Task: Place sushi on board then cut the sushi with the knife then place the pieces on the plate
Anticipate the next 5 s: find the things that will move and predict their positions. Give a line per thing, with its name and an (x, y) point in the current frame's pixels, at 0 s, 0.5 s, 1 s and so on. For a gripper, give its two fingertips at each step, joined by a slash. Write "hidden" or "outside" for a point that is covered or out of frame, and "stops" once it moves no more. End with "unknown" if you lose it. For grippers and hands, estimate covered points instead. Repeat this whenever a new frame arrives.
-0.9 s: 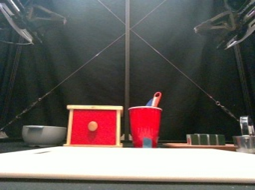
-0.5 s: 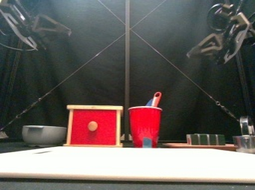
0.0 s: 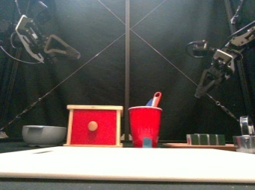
green toy sushi roll: (206, 140) (206, 140) (206, 140) (206, 140) (206, 140) (205, 136) (201, 120) (198, 114) (186, 111) (170, 115) (163, 119)
right gripper: (198, 97)/(196, 96) (207, 111)/(202, 111) (207, 125)/(200, 124) (206, 136)/(198, 134) (209, 143)/(200, 140) (207, 140)/(203, 138) (200, 121)/(200, 120) (193, 114)/(199, 115) (176, 111)/(190, 112) (155, 118)/(177, 118) (146, 124)/(173, 123)

